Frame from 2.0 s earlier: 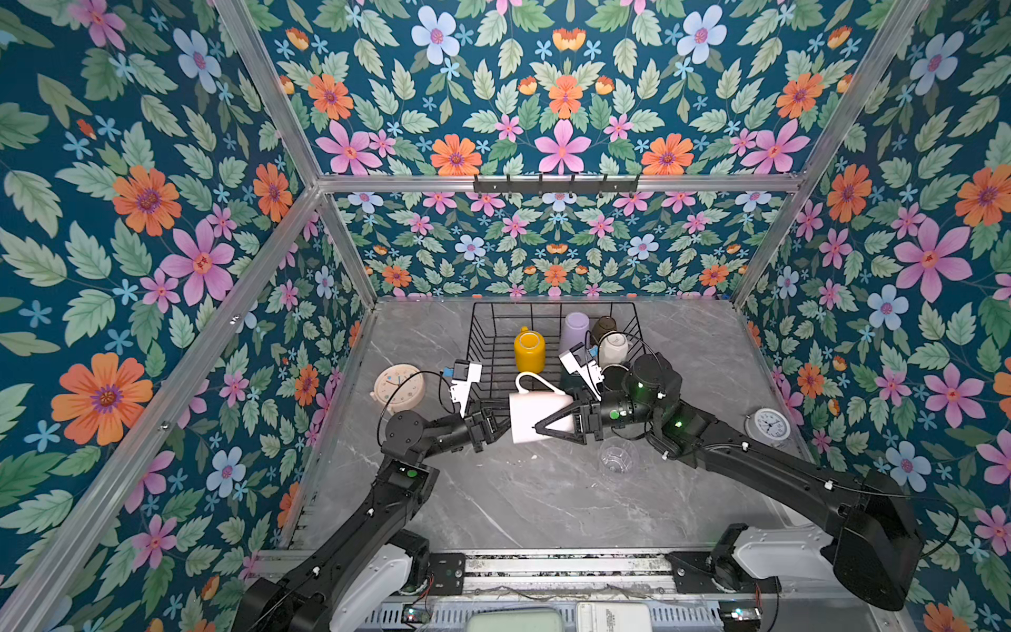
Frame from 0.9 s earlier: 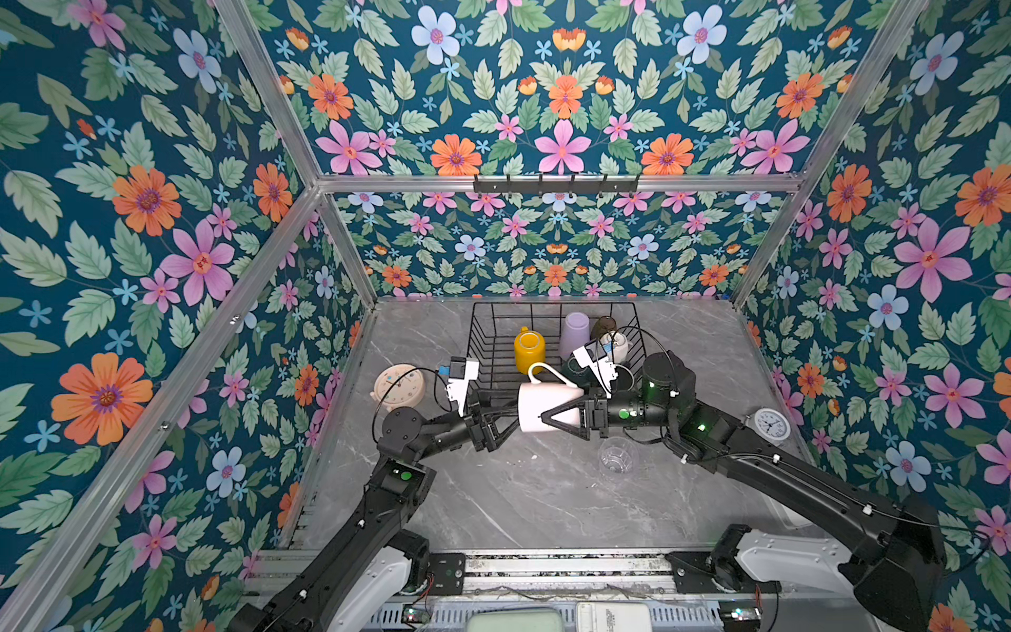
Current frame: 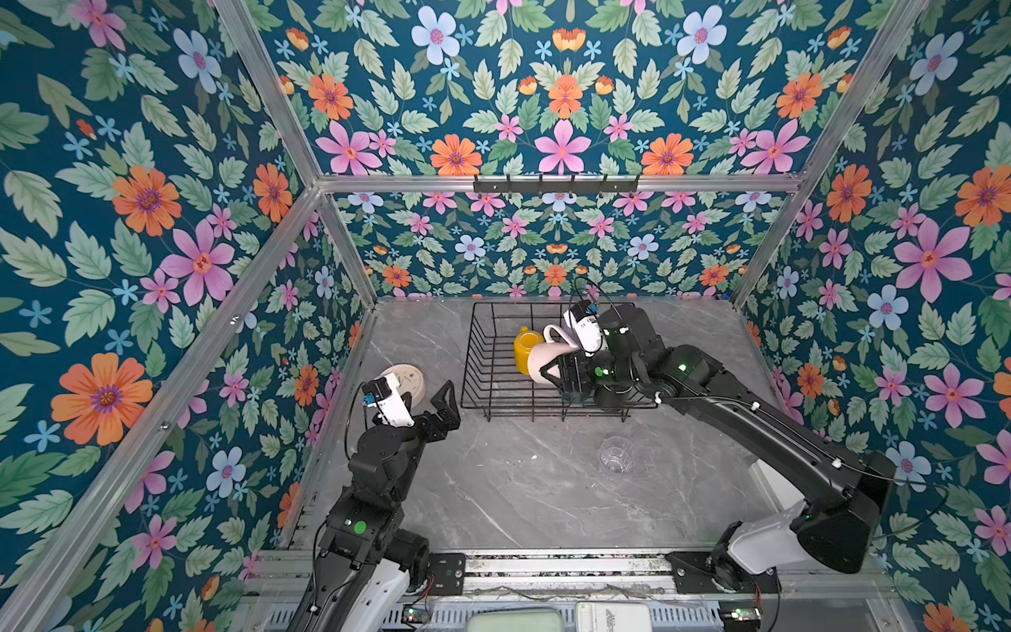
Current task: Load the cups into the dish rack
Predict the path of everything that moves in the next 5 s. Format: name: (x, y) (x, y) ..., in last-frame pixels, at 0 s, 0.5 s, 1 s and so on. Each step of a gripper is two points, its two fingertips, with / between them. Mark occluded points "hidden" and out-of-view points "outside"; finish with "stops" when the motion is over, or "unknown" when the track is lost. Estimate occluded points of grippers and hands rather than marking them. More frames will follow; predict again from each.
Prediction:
pale pink mug: (550, 362) (520, 346) hidden hidden hidden hidden hidden (501, 376) stops
robot's left gripper: (412, 393)/(452, 383) (399, 402)/(441, 389) (393, 405)/(435, 390) (389, 401)/(431, 386) (388, 401)/(431, 386) (389, 401)/(431, 386) (388, 401)/(430, 386) (389, 400)/(431, 385) (451, 379)/(482, 377) (546, 406)/(575, 418) (587, 432)/(613, 448)
robot's right gripper: (545, 369)/(571, 361) (514, 352)/(542, 342) (494, 361)/(521, 350) (498, 382)/(522, 367) (499, 386)/(522, 371) (497, 388)/(522, 372) (495, 389)/(522, 372) (516, 371)/(548, 356) (624, 391)/(658, 394) (647, 402)/(676, 414) (652, 411)/(681, 422)

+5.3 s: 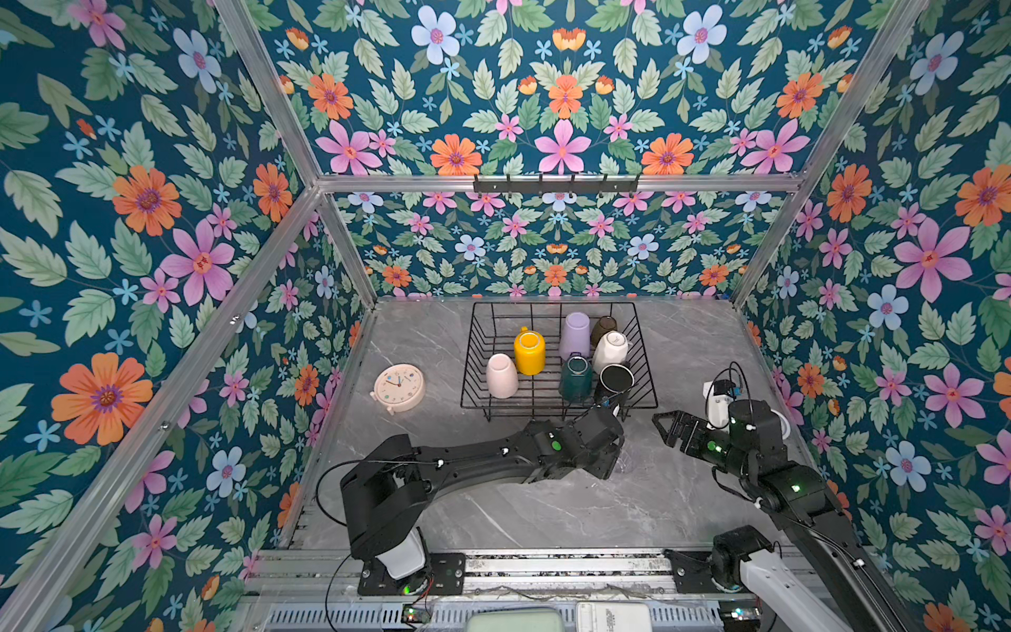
clear glass cup: (614, 457) (614, 457) (612, 458) (592, 443) (568, 407) stops
robot's left gripper: (590, 441)/(615, 456) (595, 447)/(614, 459) (601, 453)/(602, 454) (572, 435)/(574, 436) (544, 404)/(546, 404) (552, 401)/(552, 401) stops
robot's right gripper: (654, 418)/(683, 430) (656, 423)/(686, 434) (656, 424)/(686, 436) (650, 421)/(676, 430) (631, 413)/(643, 413) (620, 409)/(622, 406) (600, 411)/(600, 404) (580, 417)/(581, 409) (571, 417)/(572, 410) stops

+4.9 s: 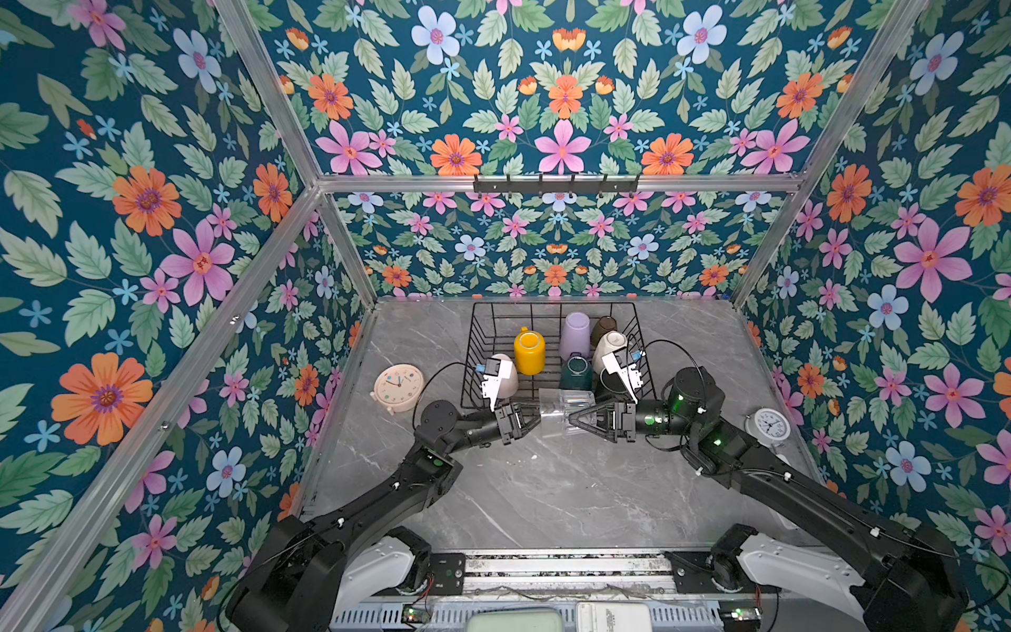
clear glass cup: (567, 412) (570, 403) (568, 390) (565, 377) (559, 371) (545, 373) (537, 381) stops
robot's left gripper: (553, 404)/(553, 404) (550, 401)/(554, 406) (507, 383)/(529, 384) (421, 384)/(464, 376) (406, 394)/(451, 383) (397, 400)/(443, 387) (395, 403)/(440, 389) (393, 404)/(439, 390) (392, 405)/(438, 390) (392, 399)/(438, 385) (360, 394)/(401, 372)
robot's right gripper: (571, 416)/(571, 410) (574, 410)/(577, 404) (584, 408)/(590, 401) (571, 386)/(587, 382) (554, 371)/(576, 366) (536, 377)/(559, 370) (534, 385)/(557, 375) (534, 384)/(556, 373) (529, 381)/(557, 368) (555, 361)/(587, 350) (644, 367)/(678, 371)

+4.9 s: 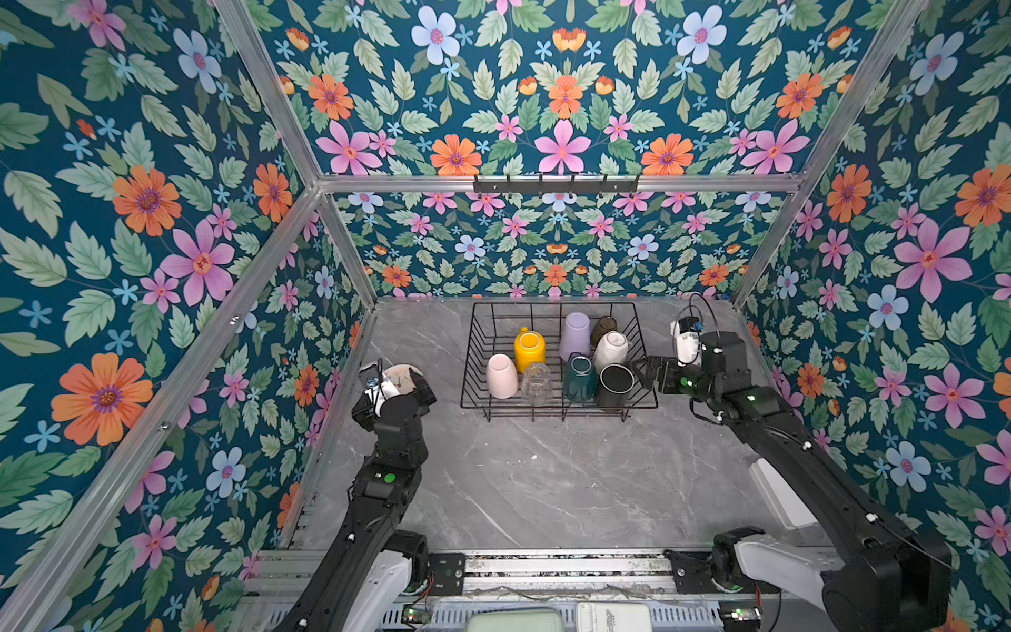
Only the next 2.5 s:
robot's left gripper: (368, 392)/(410, 371) (372, 406)/(412, 388) (377, 404)/(416, 389) (389, 387)/(429, 378) stops
robot's right gripper: (634, 364)/(668, 366) (674, 382)/(713, 391) stops

